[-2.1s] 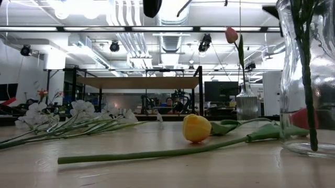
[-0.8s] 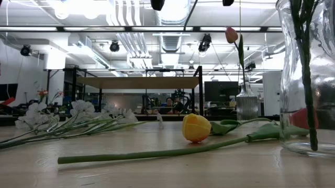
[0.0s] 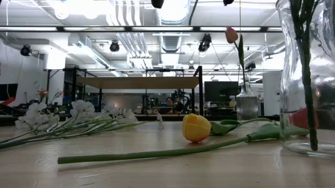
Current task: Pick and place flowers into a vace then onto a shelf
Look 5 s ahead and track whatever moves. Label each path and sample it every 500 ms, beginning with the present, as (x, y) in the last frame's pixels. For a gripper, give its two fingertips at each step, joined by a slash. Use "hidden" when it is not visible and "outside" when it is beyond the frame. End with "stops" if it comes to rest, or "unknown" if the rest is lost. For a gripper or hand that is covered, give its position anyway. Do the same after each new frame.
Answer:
dark red tulip: (196, 3) (204, 5) (234, 6) (258, 12) (257, 17) (254, 23) (252, 29) (249, 35) (246, 41) (245, 47) (245, 53)
robot's left gripper: outside outside outside outside outside outside (118, 12)/(115, 0) (97, 25)/(92, 14) (93, 36)/(89, 27) stops
robot's right gripper: outside outside outside (253, 12)/(253, 12) (252, 17)/(252, 17) (249, 22)/(249, 22) (248, 24)/(248, 24) (247, 26)/(247, 26) (243, 29)/(244, 29) (238, 36)/(239, 36) (236, 36)/(240, 37)

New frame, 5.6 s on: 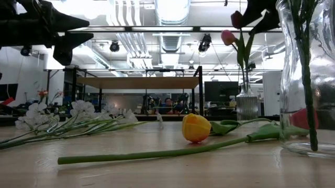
yellow tulip: (220, 127) (220, 127) (220, 127) (220, 127) (220, 127) (220, 127) (220, 127) (220, 127) (220, 127) (220, 120) (214, 86)
robot's right gripper: (237, 28)/(249, 34) (248, 12)/(254, 24) outside/(252, 23) (254, 22)/(234, 41) (234, 53)/(213, 68) (231, 91)/(205, 100) (223, 90)/(195, 99) (219, 96)/(190, 102) (229, 135)/(194, 130) (222, 140)/(210, 137) (205, 86)/(205, 86)

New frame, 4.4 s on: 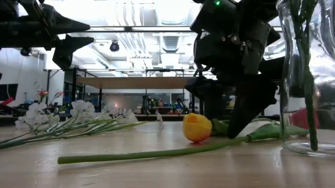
yellow tulip: (221, 127) (215, 93) (224, 66) (237, 42) (250, 18) (248, 23) (242, 36) (240, 33) (237, 41) (238, 37) (239, 28)
small ribbed glass vase: hidden (247, 104) (247, 104) (247, 104) (247, 104) (247, 104) (247, 104) (247, 104) (247, 104) (251, 103) (254, 104)
robot's right gripper: (225, 140)/(207, 137) (211, 106)/(211, 106) (202, 11)/(202, 11) outside (240, 1)/(240, 1) (244, 22)/(244, 22) (233, 25)/(233, 25) (230, 22)/(230, 22) (221, 30)/(221, 30) (226, 20)/(226, 20) (229, 12)/(229, 12)

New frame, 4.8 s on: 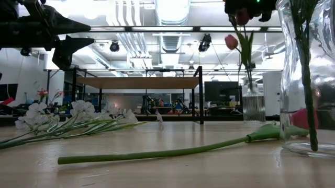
dark red tulip: (248, 58) (248, 57) (248, 58) (248, 58) (248, 58) (250, 57) (251, 57) (254, 56) (259, 56) stops
yellow tulip: (237, 31) (242, 22) (246, 26) (246, 34) (246, 43) (245, 52) (244, 61) (242, 69) (245, 71) stops
robot's right gripper: (228, 15)/(228, 15) (234, 5)/(234, 5) (235, 14)/(235, 14) (235, 25)/(235, 25) (236, 23)/(236, 23) (233, 39)/(233, 39) (233, 46)/(235, 46) (230, 36)/(240, 37) (238, 22)/(248, 28) outside/(241, 3) outside

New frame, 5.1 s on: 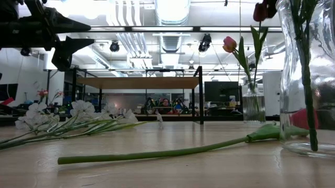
white blossom bunch: (72, 124) (72, 124) (72, 124) (72, 124) (72, 124) (72, 124) (72, 124) (72, 124) (73, 124) (78, 125) (86, 120)
robot's left gripper: (94, 42)/(91, 32) (94, 44)/(92, 34) (94, 41)/(93, 31) (102, 2)/outside (125, 0)/outside (116, 29)/(125, 19) (80, 51)/(98, 43) (38, 108)/(62, 106) (28, 132)/(53, 133) (30, 154)/(53, 156) (47, 144)/(47, 144)
robot's right gripper: outside outside (269, 8)/(269, 8) (265, 19)/(265, 19) (266, 16)/(266, 16) (265, 22)/(265, 22) stops

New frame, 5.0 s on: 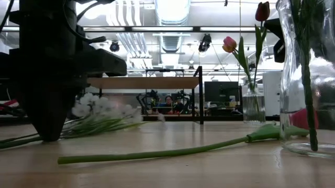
white blossom bunch: (83, 124) (135, 73) hidden hidden hidden hidden (309, 2) (302, 11) (286, 15) (282, 18) (282, 21)
large clear glass vase: (316, 76) (316, 76) (316, 76) (316, 76) (316, 76) (316, 76) (316, 76) (316, 76) (302, 77) (298, 77) (297, 77)
dark green flower stem bundle: (305, 44) (305, 44) (305, 44) (305, 44) (305, 44) (305, 44) (305, 44) (306, 44) (290, 44) (286, 43) (287, 43)
robot's left gripper: (46, 147)/(47, 147) (100, 65)/(100, 65) outside outside outside outside outside outside outside outside outside

